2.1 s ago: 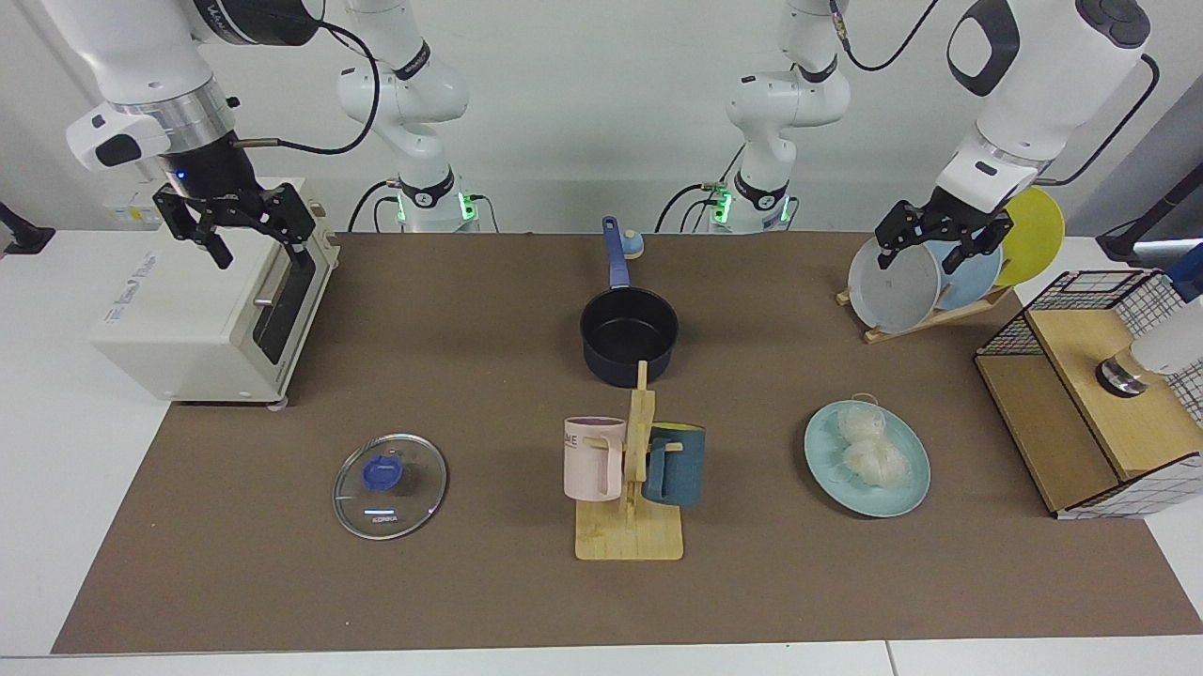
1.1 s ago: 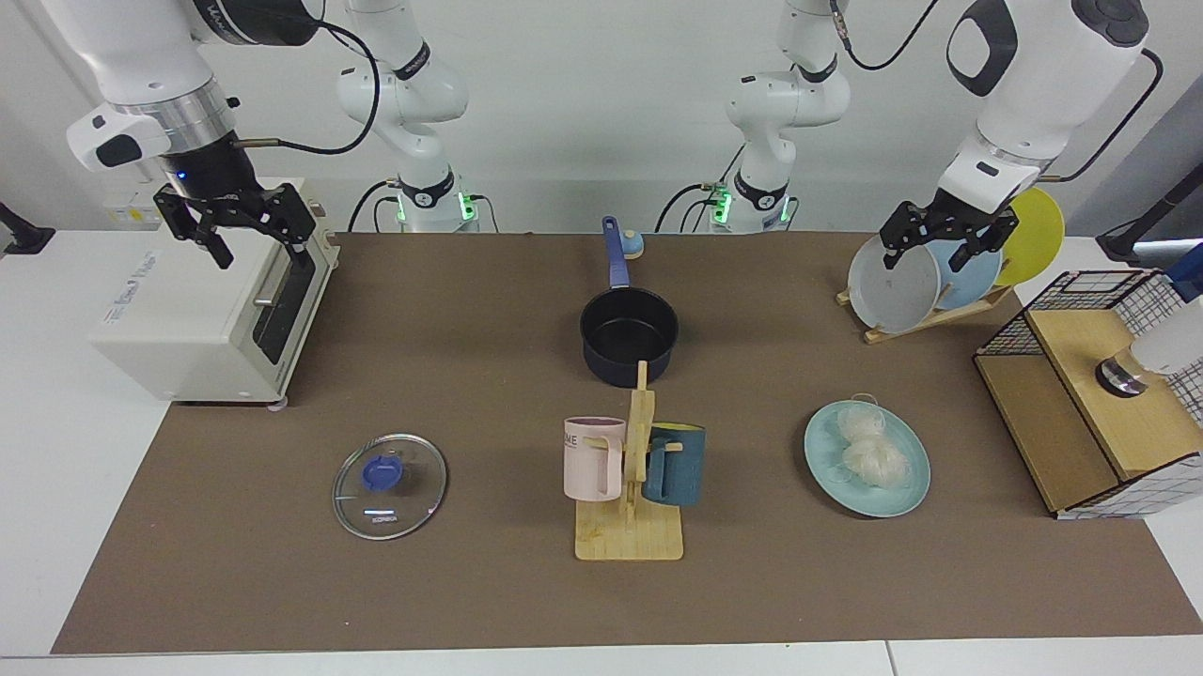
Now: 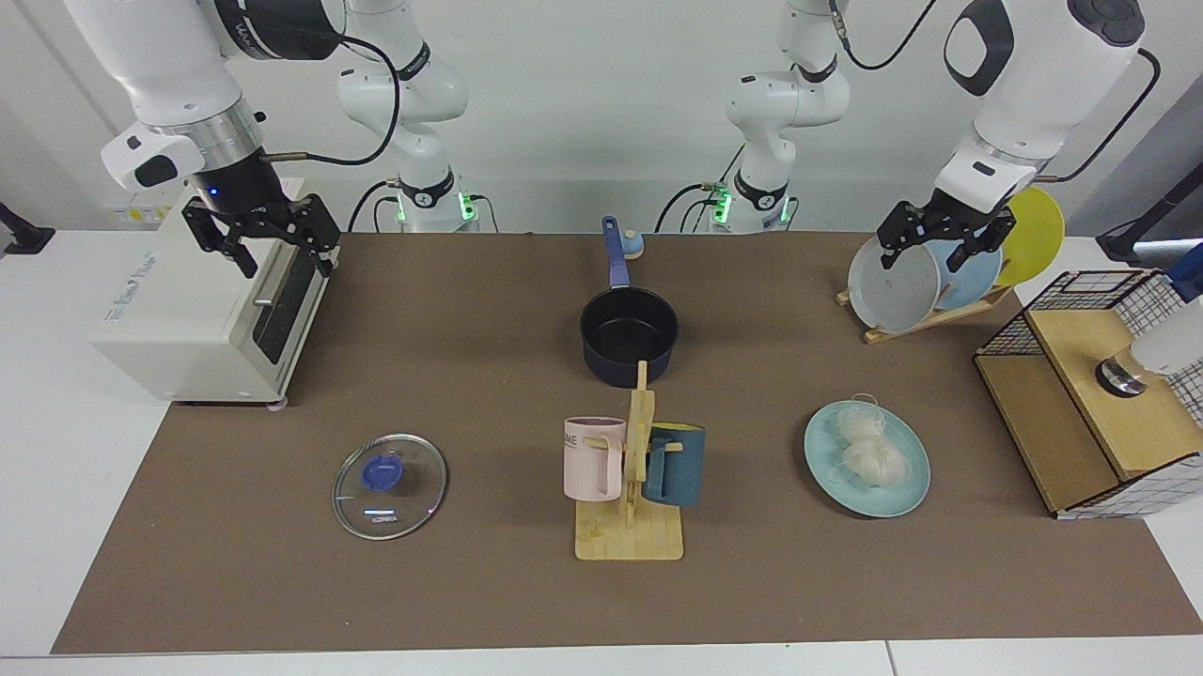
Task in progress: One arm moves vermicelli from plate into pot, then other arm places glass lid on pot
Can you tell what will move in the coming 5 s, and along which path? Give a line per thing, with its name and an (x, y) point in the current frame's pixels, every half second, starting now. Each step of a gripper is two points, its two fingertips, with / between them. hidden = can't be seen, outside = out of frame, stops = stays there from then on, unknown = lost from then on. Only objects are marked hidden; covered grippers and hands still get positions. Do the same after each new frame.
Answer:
glass lid with blue knob: (391, 486) (391, 486) (391, 486) (391, 486) (391, 486) (391, 486) (391, 486) (391, 486) (389, 482) (386, 460) (374, 420)
white vermicelli bundle: (870, 445) (870, 445) (870, 445) (870, 445) (870, 445) (870, 445) (870, 446) (870, 449) (872, 448) (857, 388) (779, 325)
robot's left gripper: (888, 265)/(949, 267) (888, 265)/(949, 267) (887, 265)/(948, 267) (880, 262)/(941, 265) (884, 308)/(943, 310) (890, 381)/(946, 381) (860, 445)/(911, 441) (842, 449)/(888, 443) (852, 445)/(876, 442) (857, 373)/(882, 370) (748, 314)/(774, 311)
robot's right gripper: (257, 275)/(328, 274) (269, 315)/(336, 315) (292, 387)/(358, 386) (321, 445)/(383, 443) (337, 481)/(397, 479) (361, 486)/(420, 482) (356, 489)/(414, 485) (366, 490)/(410, 484) (381, 488)/(407, 484) (372, 475)/(400, 470) (357, 426)/(387, 422)

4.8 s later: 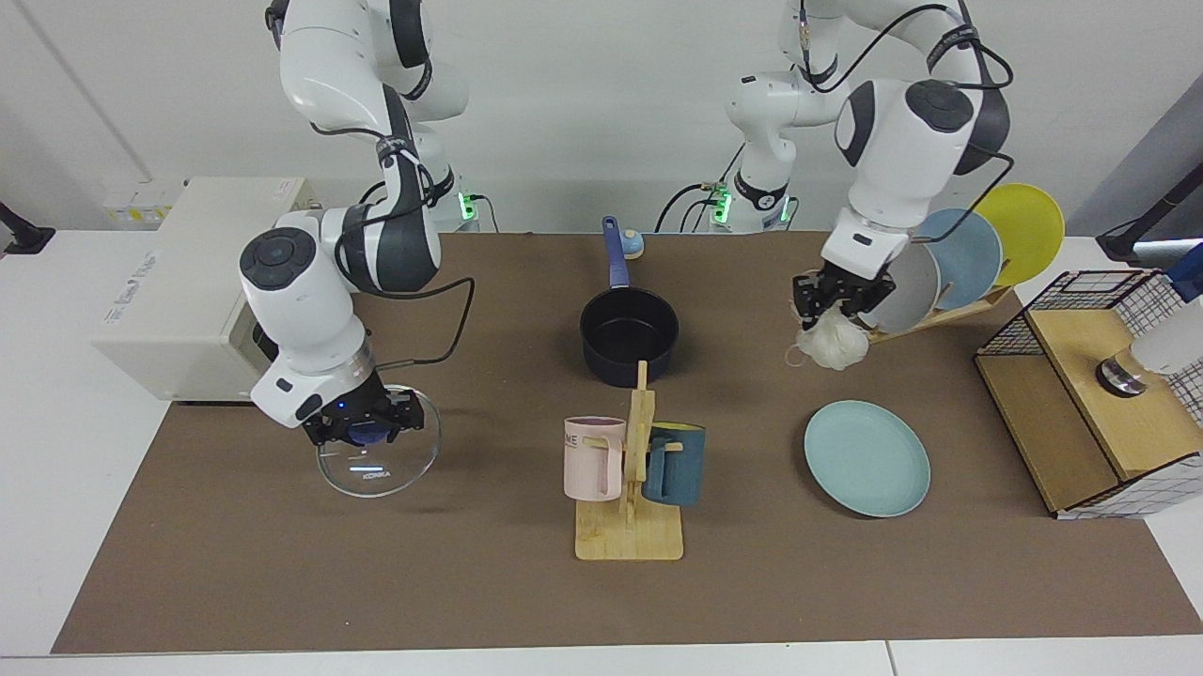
glass lid with blue knob: (378, 441) (369, 388) (376, 360) (398, 348) (398, 353) (404, 355) (434, 351) (472, 348) (533, 341) (591, 336) (625, 336)
white vermicelli bundle: (833, 336) (699, 308) (654, 300) (641, 308) (630, 331) stops
robot's left gripper: (805, 328)/(831, 327) (674, 303)/(700, 301) (630, 297)/(655, 297) (621, 304)/(645, 305) (614, 325)/(636, 326) (609, 324)/(646, 326) (621, 316)/(672, 316) (758, 310)/(815, 311) (862, 271)/(923, 273) (875, 259)/(937, 261) (872, 261)/(933, 262)
robot's right gripper: (365, 447)/(394, 442) (357, 392)/(386, 388) (382, 355)/(409, 350) (387, 354)/(414, 349) (390, 362)/(417, 357) (395, 363)/(422, 359) (434, 356)/(460, 354) (451, 353)/(476, 351) (532, 337)/(558, 337) (595, 337)/(620, 340) (617, 339)/(641, 343)

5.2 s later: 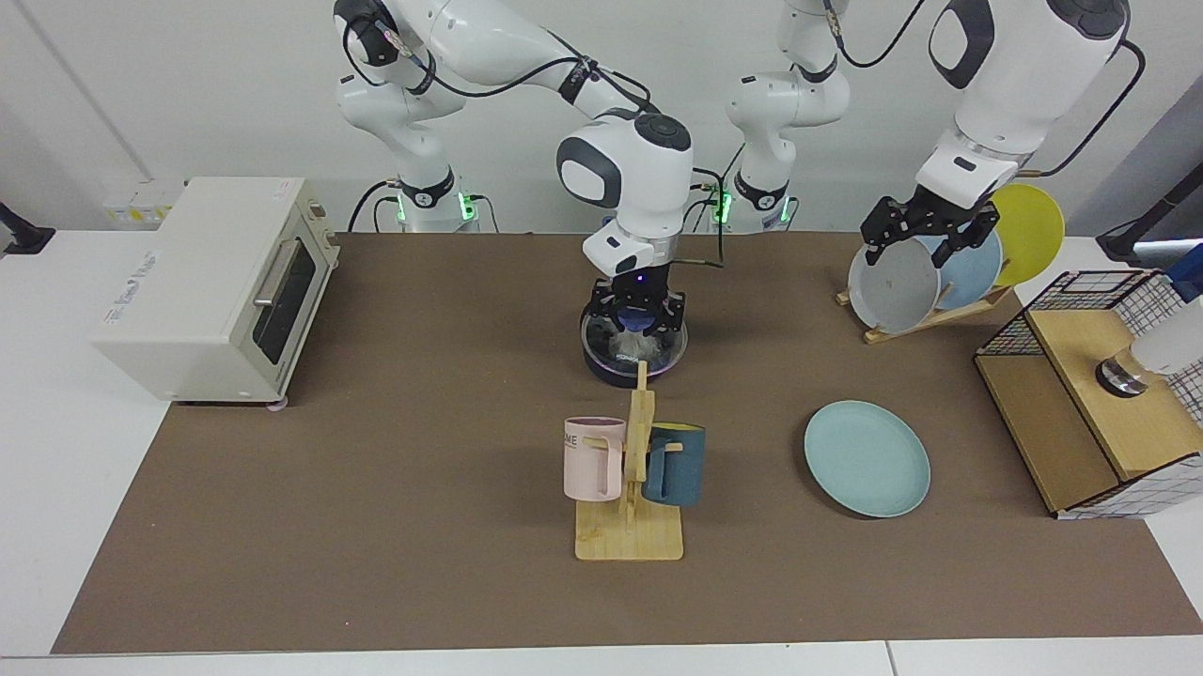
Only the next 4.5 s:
robot's right gripper: (621, 336)/(645, 341) (624, 331)/(647, 336) (620, 327)/(642, 332) (618, 323)/(641, 328) (616, 320)/(644, 326) (607, 312)/(657, 323) (606, 308)/(657, 318) (590, 308)/(643, 317) (591, 308)/(645, 312) (537, 320)/(595, 324)

